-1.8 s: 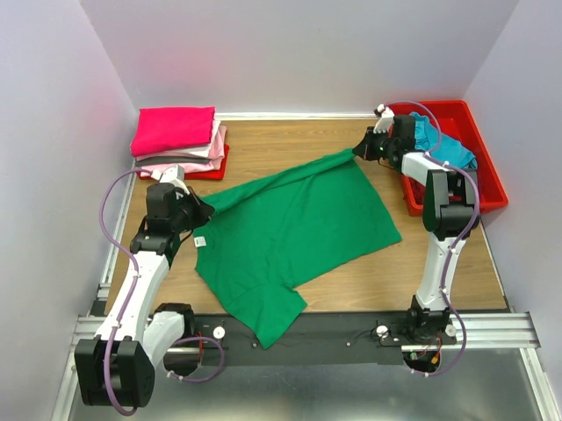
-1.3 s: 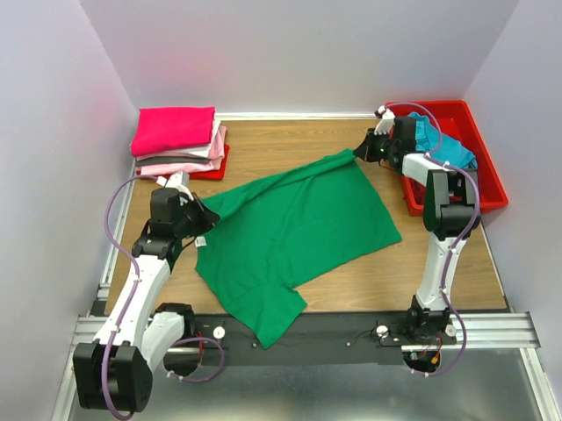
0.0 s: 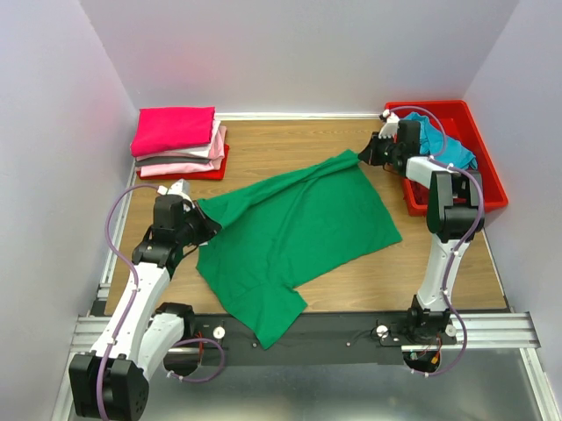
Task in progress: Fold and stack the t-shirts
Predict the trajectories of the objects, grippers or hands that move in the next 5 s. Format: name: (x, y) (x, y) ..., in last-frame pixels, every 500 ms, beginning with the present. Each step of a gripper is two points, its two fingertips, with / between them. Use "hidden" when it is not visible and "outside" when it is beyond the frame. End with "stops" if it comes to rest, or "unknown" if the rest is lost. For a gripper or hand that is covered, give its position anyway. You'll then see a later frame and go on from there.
robot's left gripper: (221, 225)/(221, 225) (219, 226)/(219, 226) (219, 228)/(219, 228) (219, 232)/(219, 232) (209, 231)/(225, 225) (183, 207)/(199, 196) (182, 210)/(192, 201) (188, 204)/(192, 201) (189, 200)/(189, 200) (184, 202)/(184, 202) (178, 208)/(178, 208)
robot's right gripper: (359, 156)/(359, 156) (360, 156)/(360, 156) (362, 158)/(367, 157) (362, 157)/(367, 157) (363, 154)/(367, 153) (357, 144)/(363, 144) (354, 156)/(361, 156) (353, 156)/(360, 157) (351, 156)/(357, 157) (344, 158)/(345, 159) (350, 154)/(350, 154)

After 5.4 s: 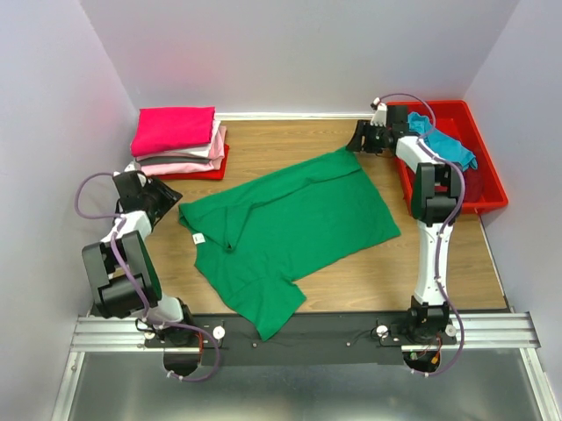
robot's left gripper: (173, 200)/(179, 193) (199, 181)/(208, 179) (225, 210)/(235, 209) (232, 216)/(234, 216) (246, 217)/(246, 217) (266, 237)/(276, 240) (226, 207)/(240, 206) (225, 222)/(234, 221) (225, 230)/(233, 229) (229, 227)/(235, 227) (235, 226)/(235, 226)
robot's right gripper: (346, 149)/(359, 149) (345, 147)/(357, 142) (348, 193)/(358, 186) (348, 197)/(359, 190) (351, 196)/(362, 190) stops

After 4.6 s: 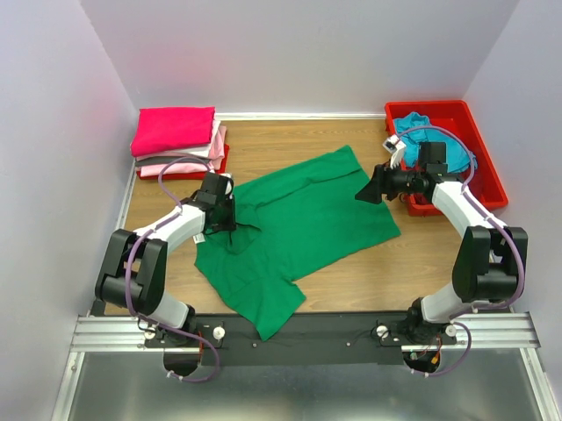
robot's left gripper: (230, 227)/(235, 226) (236, 227)/(236, 227) (250, 231)/(250, 231) (248, 236)/(255, 236) (249, 214)/(255, 214) (252, 227)/(252, 227) (239, 199)/(256, 200) (187, 199)/(210, 191) (199, 212)/(218, 203) (281, 251)/(296, 257) (280, 339)/(289, 347)
robot's right gripper: (356, 196)/(366, 190) (356, 196)/(366, 190) (356, 196)/(366, 190) (357, 196)/(367, 190) (357, 196)/(367, 190) (357, 196)/(367, 190) (358, 197)/(368, 191) (360, 198)/(371, 192) (360, 203)/(371, 195) (348, 232)/(353, 211) (353, 231)/(358, 208)

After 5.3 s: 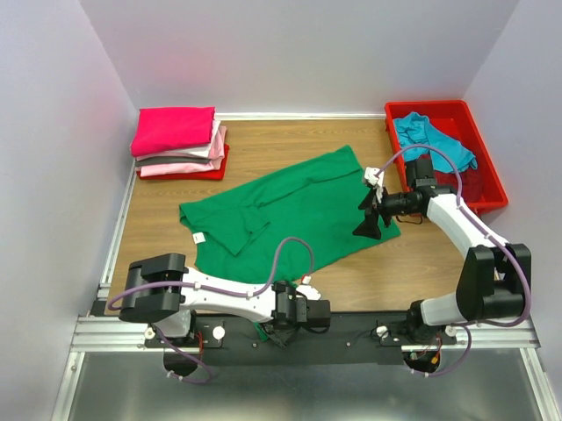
green t-shirt: (285, 231) (285, 231) (285, 231) (285, 231) (285, 231) (285, 229) (285, 229) (285, 229) (285, 228) (284, 224) (283, 218)
robot's left gripper: (269, 334)/(277, 342) (260, 330)/(270, 340) (264, 334)/(270, 338) (261, 327)/(267, 331) (264, 328)/(264, 328) (282, 318)/(282, 318) (281, 318)/(281, 318) (279, 321)/(279, 321) (278, 318)/(278, 318) (272, 298)/(272, 298) (262, 274)/(262, 274)
robot's right gripper: (353, 232)/(358, 209) (353, 231)/(358, 209) (353, 231)/(358, 209) (353, 231)/(359, 209) (353, 231)/(359, 210) (370, 229)/(380, 207) (397, 245)/(391, 225) (395, 244)/(390, 231) (392, 233)/(392, 233) (389, 214)/(389, 214) (382, 206)/(382, 206)

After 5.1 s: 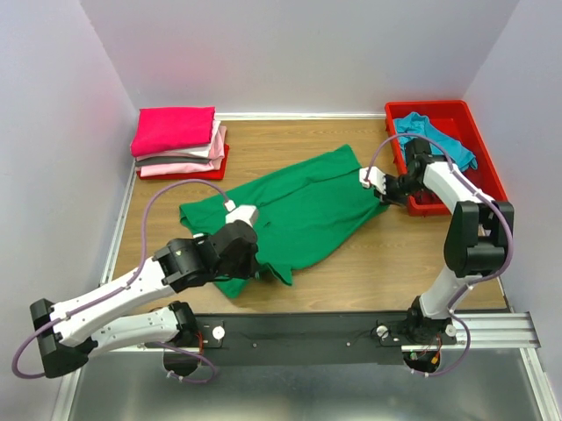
robot's left gripper: (258, 266)/(258, 266) (242, 238)/(242, 238) (230, 214)/(230, 214) (225, 203)/(225, 203) (227, 196)/(227, 196) (231, 192)/(231, 192) (219, 187)/(240, 188) (185, 178)/(212, 174) (161, 197)/(190, 190) stops
robot's right gripper: (380, 204)/(380, 204) (370, 197)/(370, 197) (367, 188)/(367, 188) (366, 186)/(366, 186) (367, 185)/(367, 185) (368, 186)/(368, 186) (363, 188)/(370, 176) (290, 211)/(292, 197) (244, 214)/(250, 200) (247, 208)/(249, 204) (258, 199)/(271, 183)

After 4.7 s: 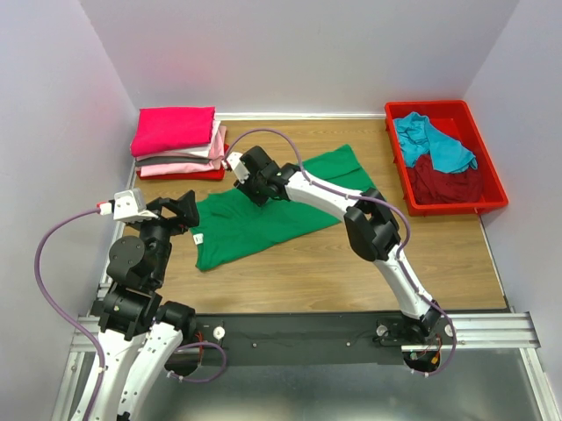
green t-shirt: (283, 207) (283, 207) (283, 207) (285, 209) (290, 213) (300, 223) (305, 227) (305, 227) (310, 221) (324, 207) (338, 195)
robot's left gripper: (162, 196)/(190, 190) (185, 200)/(209, 193) (200, 208)/(222, 202) (201, 210)/(223, 204) (204, 210)/(225, 205) (214, 213)/(235, 209) (207, 211)/(227, 210) (209, 211)/(230, 209) (208, 211)/(229, 209) (220, 204)/(239, 200) (251, 185)/(264, 176)
robot's right gripper: (251, 201)/(256, 194) (293, 204)/(298, 181) (361, 233)/(359, 212) (357, 221)/(356, 205) (359, 220)/(359, 220) (367, 246)/(367, 226) (273, 196)/(278, 187) (258, 200)/(262, 196) (275, 192)/(275, 192) (308, 148)/(322, 146) (329, 165)/(346, 150)

